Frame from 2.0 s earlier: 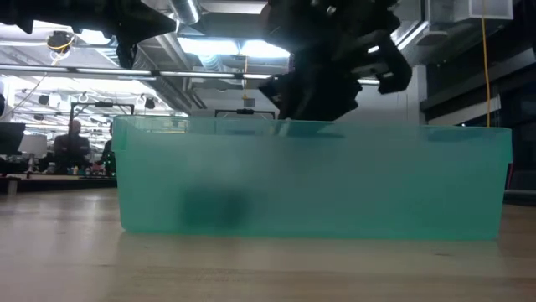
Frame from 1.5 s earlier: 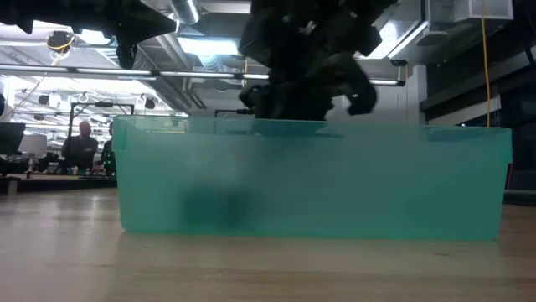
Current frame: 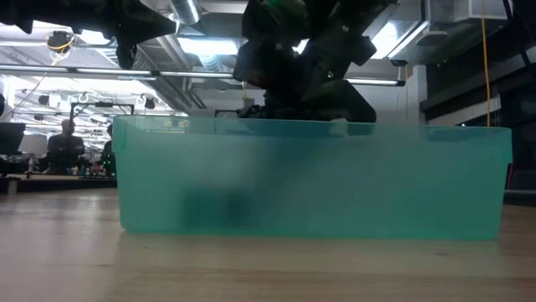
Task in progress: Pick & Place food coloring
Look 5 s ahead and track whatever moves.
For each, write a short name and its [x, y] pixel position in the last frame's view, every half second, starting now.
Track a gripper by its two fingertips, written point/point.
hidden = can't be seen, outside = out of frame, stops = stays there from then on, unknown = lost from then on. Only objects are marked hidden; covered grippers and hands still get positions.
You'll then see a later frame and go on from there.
robot's left gripper: [177, 28]/[177, 27] [178, 29]/[177, 27] [178, 29]/[177, 27] [177, 30]/[177, 28] [176, 35]/[176, 33] [175, 41]/[175, 39] [176, 43]/[176, 42] stops
robot's right gripper: [256, 185]/[249, 183] [259, 187]/[251, 185] [237, 147]/[227, 147] [266, 79]/[256, 84] [375, 18]/[357, 25] [369, 77]/[345, 80] [370, 143]/[338, 144] [359, 173]/[332, 173] [361, 182]/[337, 182] [361, 187]/[338, 187] [353, 187]/[346, 187]

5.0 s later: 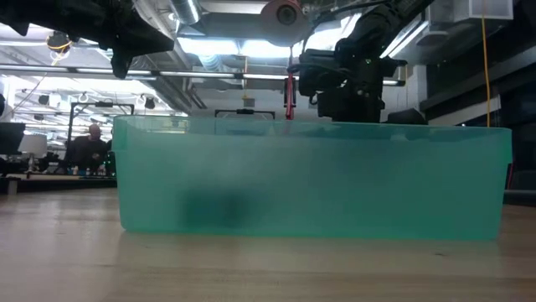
pink food coloring bottle: hidden hidden hidden [353, 38] hidden [296, 70] [285, 105] [267, 156] [256, 188] [255, 198] [255, 204]
robot's right gripper: [353, 187]/[346, 187] [350, 166]/[343, 166] [338, 109]/[332, 110] [358, 11]/[350, 16] outside [313, 6]/[302, 12] [289, 97]/[280, 100] [262, 132]/[255, 134] [263, 173]/[257, 174] [259, 187]/[253, 186] [264, 186]/[257, 186]

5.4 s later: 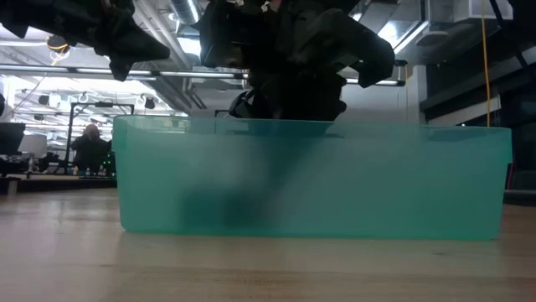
robot's right gripper: [268, 185]/[255, 185] [290, 114]/[276, 118] [351, 41]/[340, 48] [439, 43]/[425, 51] [446, 94]/[429, 99] [432, 139]/[419, 142] [423, 167]/[430, 172] [425, 181]/[439, 185] [424, 189]/[434, 191] [429, 189]/[431, 190] [412, 147]/[412, 150]

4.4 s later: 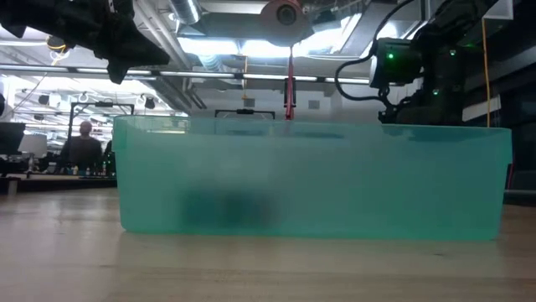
robot's left gripper: [170, 60]/[170, 59] [170, 61]/[170, 59] [170, 61]/[170, 59] [170, 60]/[170, 59] [170, 60]/[170, 59] [167, 68]/[167, 67] stops
robot's right gripper: [428, 189]/[430, 190] [416, 161]/[416, 163] [382, 71]/[378, 75] [365, 44]/[359, 48] [320, 91]/[313, 94] [296, 142]/[290, 144] [282, 158]/[277, 158] [284, 181]/[279, 181] [283, 182]/[276, 183] [288, 179]/[278, 181] [312, 119]/[302, 124]

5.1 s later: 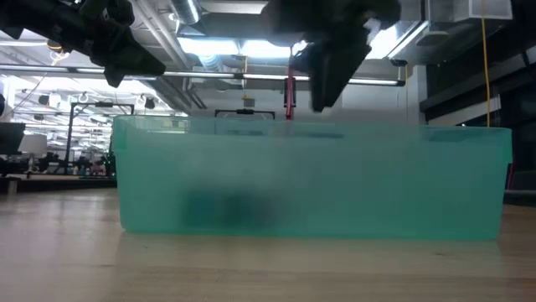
dark brown food coloring bottle: hidden hidden hidden hidden hidden hidden hidden hidden [483, 80] [450, 49] [397, 7]
robot's right gripper: [325, 108]/[316, 113] [421, 62]/[412, 70] outside outside outside outside outside outside outside/[534, 116] [448, 30]/[439, 39] outside

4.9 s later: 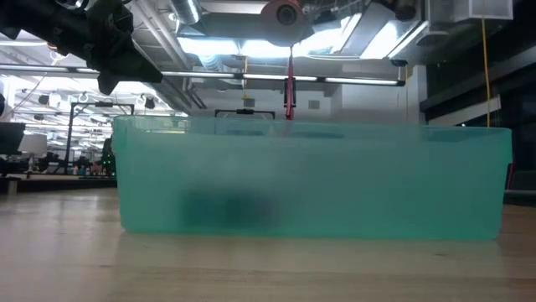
dark brown food coloring bottle: [406, 8] [361, 3] hidden hidden hidden hidden hidden hidden hidden hidden hidden
robot's left gripper: [163, 79]/[163, 78] [163, 79]/[163, 78] [163, 80]/[163, 78] [163, 80]/[163, 79] [162, 82]/[162, 81] [161, 83]/[161, 82] [161, 84]/[161, 83] [162, 82]/[162, 81] [166, 75]/[166, 74] [166, 84]/[170, 81] [169, 108]/[183, 105]
robot's right gripper: outside/[406, 5] outside [312, 106]/[306, 111] [279, 169]/[277, 170] [275, 182]/[272, 184] [271, 180]/[269, 183] [272, 167]/[269, 173] [267, 62]/[267, 67] [292, 10]/[292, 16] [321, 29]/[322, 35] [333, 17]/[333, 22]

